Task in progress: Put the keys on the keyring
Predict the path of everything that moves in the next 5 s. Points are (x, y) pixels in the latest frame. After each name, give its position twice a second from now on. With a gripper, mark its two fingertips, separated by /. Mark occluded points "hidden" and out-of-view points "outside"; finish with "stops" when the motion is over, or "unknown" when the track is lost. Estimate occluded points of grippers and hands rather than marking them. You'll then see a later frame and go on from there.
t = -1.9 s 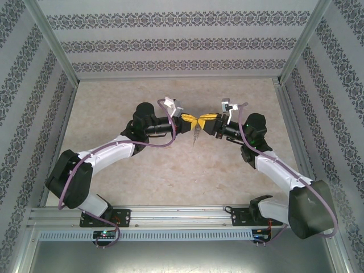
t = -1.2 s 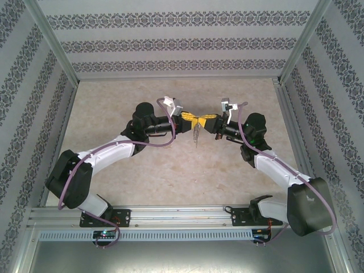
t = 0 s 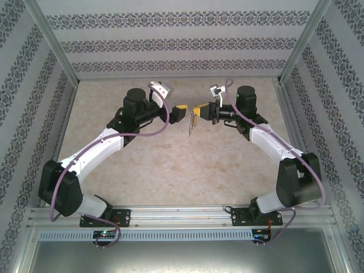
robot's left gripper: (171, 92)/(186, 106) (179, 97)/(185, 105) (186, 106)/(188, 110) (188, 108)/(189, 111) (190, 109)/(191, 111) (191, 110)/(191, 110) (191, 110)/(191, 110) (189, 115)/(189, 115) (191, 107)/(191, 107) stops
robot's right gripper: (194, 110)/(194, 110) (195, 113)/(195, 113) (195, 113)/(195, 113) (193, 111)/(193, 111) (192, 110)/(192, 110) (192, 110)/(192, 110) (192, 111)/(194, 109) (200, 117)/(203, 114) (196, 123)/(200, 120) (193, 118)/(197, 115) (192, 117)/(193, 116)

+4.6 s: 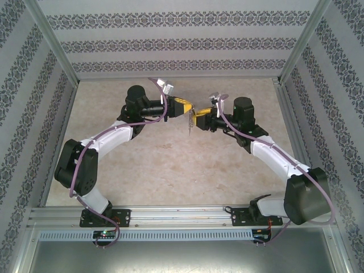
key with yellow tag: (195, 115) (194, 116) (193, 116) (195, 115) (194, 112) (193, 111) (193, 111) (193, 111) (194, 113) (196, 117) (198, 122)
robot's right gripper: (193, 118)/(197, 114) (192, 117)/(192, 117) (190, 120)/(190, 119) (188, 123)/(191, 120) (200, 111)/(204, 108) (196, 101)/(199, 100) (193, 102)/(195, 101) (193, 102)/(194, 102) (193, 103)/(193, 103) (193, 109)/(193, 109) (198, 112)/(198, 112)

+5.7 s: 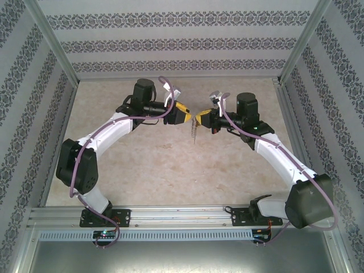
key with yellow tag: (197, 124) (198, 126) (198, 126) (198, 125) (198, 125) (199, 125) (200, 123) (202, 117) (201, 118) (202, 119) (200, 121)
robot's left gripper: (189, 112)/(191, 117) (193, 115)/(194, 119) (195, 117)/(195, 119) (195, 118)/(195, 120) (195, 118)/(195, 120) (196, 118)/(196, 118) (197, 118)/(198, 118) (198, 113)/(198, 113) stops
robot's right gripper: (197, 117)/(197, 117) (196, 118)/(196, 117) (196, 118)/(196, 117) (197, 117)/(197, 117) (197, 116)/(197, 116) (197, 115)/(198, 115) (209, 115)/(215, 112) (208, 124)/(215, 120) (199, 120)/(205, 116) (199, 121)/(199, 121) (194, 125)/(194, 125)

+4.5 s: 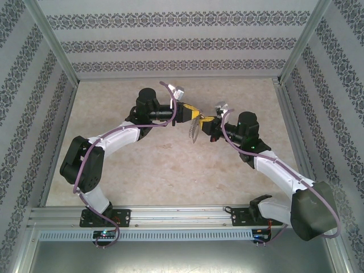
metal keyring plate with rings: (195, 127) (192, 124) (191, 122) (192, 123) (193, 124) (195, 124) (198, 124) (195, 124) (199, 124) stops
robot's left gripper: (199, 112)/(199, 113) (198, 113)/(198, 113) (198, 112)/(198, 112) (197, 111)/(197, 111) (197, 111)/(197, 111) (197, 111)/(197, 111) (197, 110)/(197, 110) (191, 102)/(196, 112) (170, 89)/(185, 97) (170, 84)/(186, 94) (175, 83)/(189, 95)
robot's right gripper: (199, 121)/(199, 121) (194, 125)/(194, 125) (197, 125)/(201, 122) (207, 119)/(211, 116) (205, 108)/(208, 107) (200, 107)/(202, 106) (200, 107)/(200, 107) (200, 111)/(200, 111) (202, 109)/(202, 109) (205, 106)/(205, 106) (206, 104)/(206, 104)

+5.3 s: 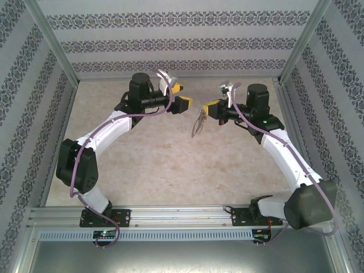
robot's left gripper: (183, 88)/(192, 100) (190, 95)/(193, 105) (194, 100)/(196, 107) (198, 106)/(199, 111) (199, 107)/(200, 111) (199, 107)/(200, 111) (200, 108)/(200, 108) (200, 109)/(200, 109) (197, 106)/(197, 106) stops
robot's right gripper: (204, 107)/(204, 107) (202, 109)/(202, 109) (202, 107)/(202, 107) (201, 107)/(201, 107) (201, 107)/(201, 107) (201, 107)/(201, 107) (202, 107)/(202, 107) (205, 107)/(209, 104) (217, 115)/(224, 113) (202, 124)/(208, 121) (198, 118)/(204, 114)

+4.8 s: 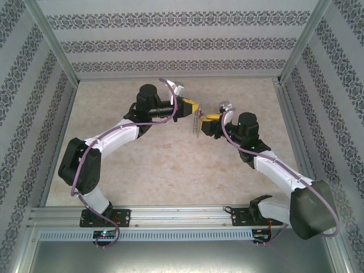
robot's right gripper: (200, 121)/(207, 117) (199, 116)/(201, 115) (198, 121)/(199, 121) (195, 122)/(195, 122) (194, 123)/(194, 123) (192, 122)/(192, 122) (204, 129)/(208, 126) (213, 119)/(220, 118) (210, 108)/(216, 109) (205, 102)/(210, 103) (203, 100)/(206, 101)

